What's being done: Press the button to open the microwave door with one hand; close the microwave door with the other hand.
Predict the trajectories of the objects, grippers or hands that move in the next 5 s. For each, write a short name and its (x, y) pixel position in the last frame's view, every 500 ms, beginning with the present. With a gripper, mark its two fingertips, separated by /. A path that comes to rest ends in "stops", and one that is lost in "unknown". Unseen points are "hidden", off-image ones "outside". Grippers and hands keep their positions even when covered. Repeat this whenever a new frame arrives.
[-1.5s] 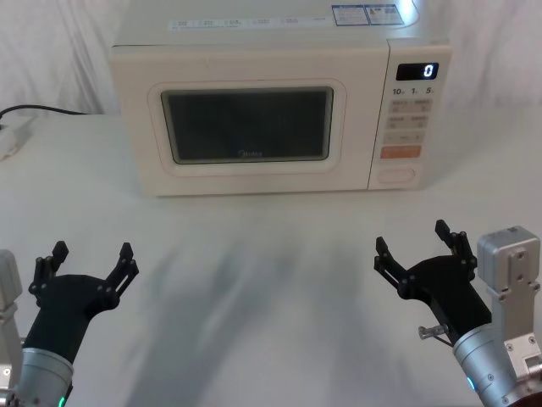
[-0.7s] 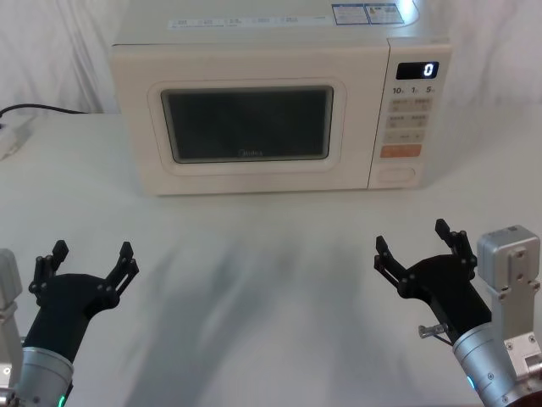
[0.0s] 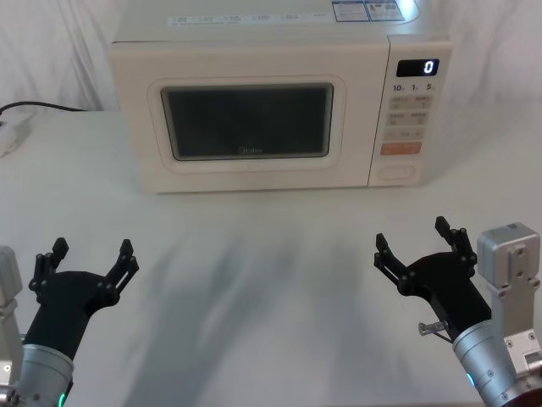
right gripper: (380, 236)/(440, 219) (390, 234)/(432, 222) (400, 232)/(424, 226) (410, 231)/(416, 229) (416, 215)/(422, 214) (407, 199)/(413, 198) (404, 190)/(410, 189) (401, 180)/(406, 180) (397, 170)/(402, 170) (395, 167)/(400, 167) (400, 166)/(405, 166)

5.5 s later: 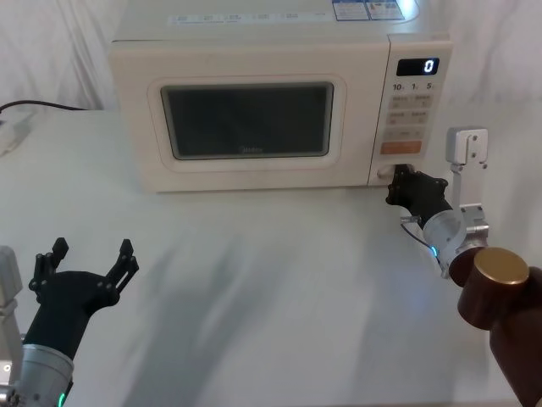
cream microwave door: (252, 117) (252, 117) (244, 135) (218, 187) (184, 213) stops
right gripper: (397, 166)/(403, 165) (396, 167)/(402, 167) (397, 170)/(403, 169) (399, 170)/(405, 169) (404, 174)/(410, 174) (412, 192)/(418, 192) (421, 201)/(427, 200) (440, 210)/(446, 209) (442, 209)/(452, 208) (431, 209)/(457, 206) (418, 213)/(469, 207)

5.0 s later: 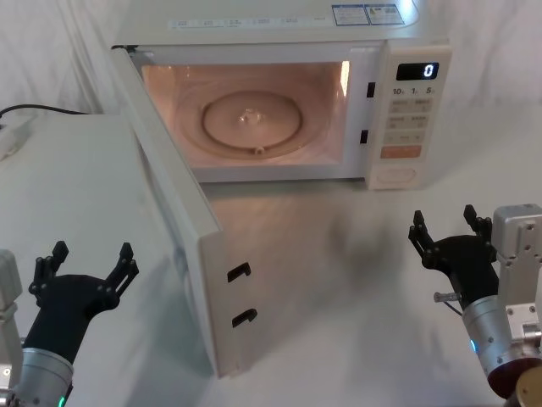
cream microwave door: (180, 215) (180, 215) (180, 215) (180, 215) (180, 215) (180, 215) (180, 215) (198, 201) (220, 183) (239, 166) (249, 149)
left gripper: (62, 243)/(127, 245) (64, 243)/(124, 244) (78, 241)/(111, 241) (83, 227)/(99, 228) (87, 202)/(93, 203) (95, 168)/(102, 169) (124, 149)/(131, 151) (154, 138)/(160, 140) (184, 128)/(190, 130) (212, 119)/(218, 121) (230, 103)/(236, 104)

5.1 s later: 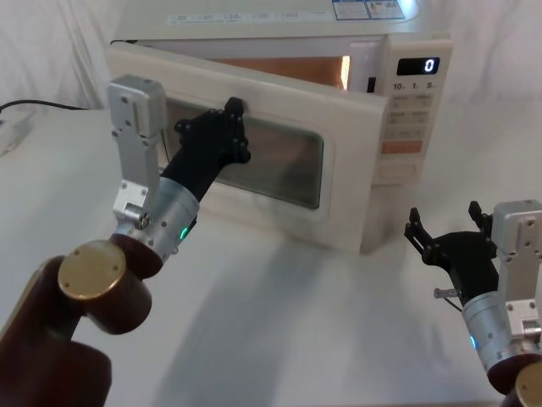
cream microwave door: (251, 145) (254, 132) (254, 123) (253, 118) stops
left gripper: (233, 99)/(240, 101) (248, 88)/(254, 90) (251, 79)/(257, 81) (248, 75)/(254, 77) (247, 73)/(253, 74) (250, 71)/(255, 72) (255, 69)/(261, 71) (239, 89)/(245, 91) (208, 124)/(214, 126) (177, 159)/(184, 160) (156, 184)/(163, 186)

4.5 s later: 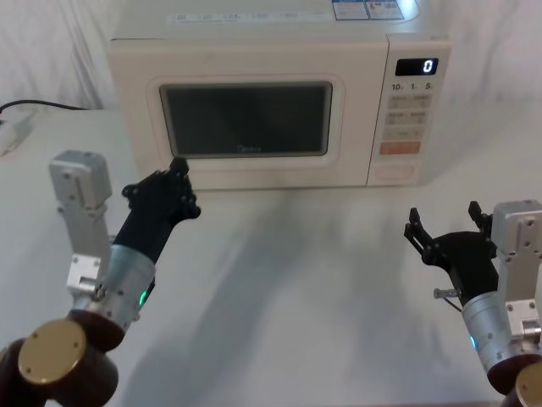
left gripper: (177, 159)/(184, 160) (156, 184)/(163, 186) (140, 205)/(147, 206) (140, 205)/(147, 206) (137, 203)/(153, 203) (127, 204)/(165, 204) (118, 205)/(173, 206) stops

